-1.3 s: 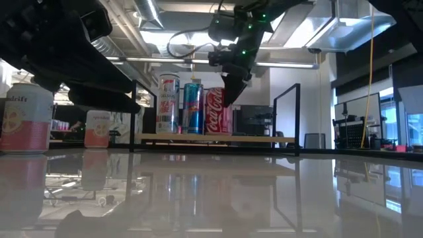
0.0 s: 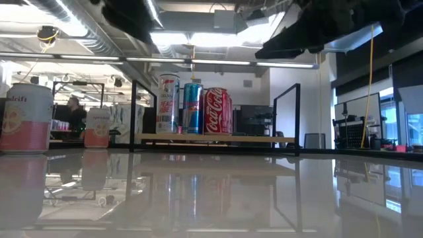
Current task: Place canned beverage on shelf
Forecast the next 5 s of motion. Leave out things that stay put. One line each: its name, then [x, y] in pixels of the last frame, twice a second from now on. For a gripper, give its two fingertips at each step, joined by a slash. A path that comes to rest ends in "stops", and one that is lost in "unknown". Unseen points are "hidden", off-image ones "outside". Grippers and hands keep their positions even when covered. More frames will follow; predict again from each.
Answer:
pink and white Spindrift can: [26, 118] [26, 118] [26, 118] [25, 118] [25, 118] [25, 118] [25, 118] [26, 118] [35, 117] [54, 115] [94, 109]
robot's left gripper: [156, 44]/[156, 30] [57, 47]/[68, 43] [36, 68]/[55, 70] [28, 89]/[43, 93] [29, 91]/[42, 94] [35, 76]/[47, 75] [29, 82]/[43, 86] [23, 101]/[38, 105] [28, 105]/[39, 107] [47, 101]/[59, 97] [75, 97]/[88, 87]
robot's right gripper: [263, 48]/[256, 57] [266, 63]/[256, 71] [264, 69]/[254, 76] [264, 69]/[254, 76] [264, 72]/[253, 78] stops

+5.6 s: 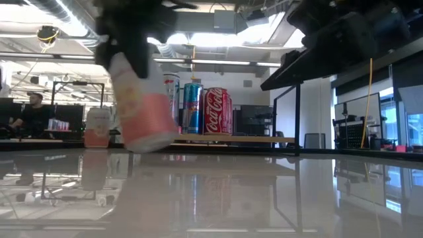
pink and white Spindrift can: [142, 102] [159, 106] [176, 109] [189, 112] [196, 113] [197, 114] [199, 115] [202, 116] [202, 117] [207, 117] [211, 118]
robot's left gripper: [129, 95]/[141, 80] [189, 107]/[204, 94] [197, 100]/[212, 86] [179, 102]/[190, 90] [186, 103]/[199, 90] [183, 103]/[195, 85] [200, 101]/[212, 83] [201, 85]/[214, 64] [170, 51]/[167, 44] [154, 123]/[148, 138] [186, 125]/[186, 133]
robot's right gripper: [277, 82]/[262, 89] [290, 86]/[272, 93] [289, 90]/[272, 96] [288, 90]/[271, 96] [288, 90]/[271, 96] [288, 90]/[271, 96] [288, 90]/[271, 96] [286, 87]/[270, 93] [271, 81]/[256, 91] [238, 95]/[235, 102] [227, 106]/[231, 107]

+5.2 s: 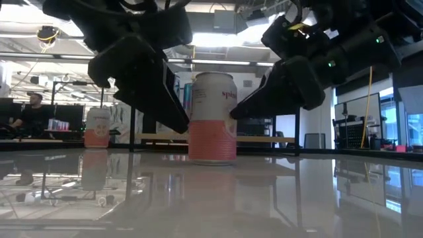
pink and white Spindrift can: [213, 118] [213, 118] [213, 118] [213, 118] [213, 118] [213, 118] [213, 118] [212, 118] [223, 96] [248, 61] [259, 71]
robot's left gripper: [189, 125]/[187, 131] [177, 130]/[175, 136] [189, 136]/[192, 139] [191, 134]/[199, 138] [179, 138]/[182, 144] [158, 121]/[152, 129] [151, 150]/[145, 157] [151, 150]/[144, 157] [151, 150]/[144, 157] [152, 148]/[147, 154] [154, 146]/[150, 152]
robot's right gripper: [231, 116]/[234, 112] [246, 107]/[246, 102] [235, 108]/[242, 104] [235, 109]/[239, 106] [246, 106]/[246, 105] [252, 42]/[244, 62] [219, 34]/[217, 54] [204, 87]/[206, 94] [206, 92]/[206, 95] [249, 27]/[250, 35] [253, 59]/[260, 62]

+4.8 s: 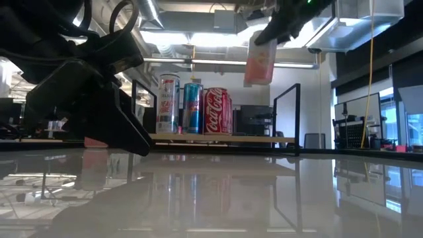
pink and white Spindrift can: [261, 58] [257, 88] [255, 103] [254, 108] [253, 112] [252, 116] stops
robot's left gripper: [153, 146]/[150, 152] [154, 146]/[150, 152] [154, 146]/[150, 152] [154, 146]/[151, 152] [154, 146]/[151, 152] [154, 146]/[151, 152] [161, 134]/[159, 132] [140, 48]/[149, 38] [104, 59]/[121, 64] [95, 75]/[113, 82] [96, 98]/[112, 105]
robot's right gripper: [256, 43]/[261, 47] [249, 79]/[256, 81] [247, 95]/[255, 96] [245, 105]/[253, 106] [244, 105]/[253, 105] [244, 98]/[254, 98] [261, 59]/[267, 66] [273, 25]/[268, 40] [277, 15]/[268, 32] [276, 23]/[266, 39] [276, 36]/[266, 49]

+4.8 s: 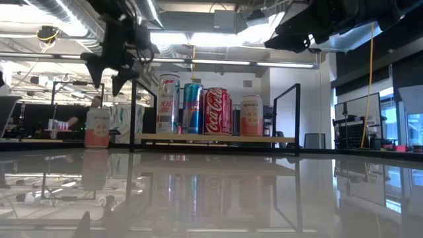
pink and white Spindrift can: [97, 128] [97, 128] [97, 128] [100, 127] [95, 126] [91, 126] [90, 126] [90, 126] [90, 126] [89, 118] [89, 109]
robot's left gripper: [98, 88]/[115, 95] [98, 105]/[114, 112] [95, 111]/[110, 120] [99, 122]/[115, 126] [102, 121]/[112, 124] [101, 113]/[108, 117] [98, 86]/[107, 87] [95, 86]/[109, 86] [90, 92]/[104, 93] [87, 105]/[102, 109] [87, 118]/[98, 121]
robot's right gripper: [275, 31]/[265, 46] [275, 38]/[266, 50] [273, 41]/[266, 51] [273, 41]/[266, 51] [273, 41]/[266, 51] [273, 40]/[266, 51] stops

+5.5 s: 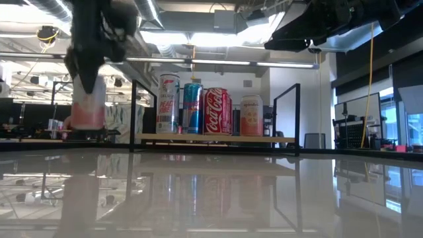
pink and white Spindrift can: [88, 100] [114, 86] [175, 75] [239, 90] [239, 106] [230, 116] [221, 116] stops
robot's left gripper: [82, 96]/[89, 95] [103, 81]/[105, 71] [161, 71]/[166, 57] [224, 84]/[233, 70] [226, 101]/[230, 88] [229, 104]/[233, 90] [222, 99]/[225, 86] [222, 58]/[226, 37] [174, 73]/[168, 60] [162, 105]/[149, 92] [171, 104]/[160, 95]
robot's right gripper: [271, 37]/[265, 48] [272, 36]/[265, 48] [298, 41]/[284, 58] [322, 78]/[313, 84] [321, 82]/[312, 86] [319, 80]/[311, 84] [318, 79]/[311, 84] [317, 77]/[309, 82] [301, 56]/[290, 70] [294, 26]/[263, 49] [249, 29]/[238, 52]

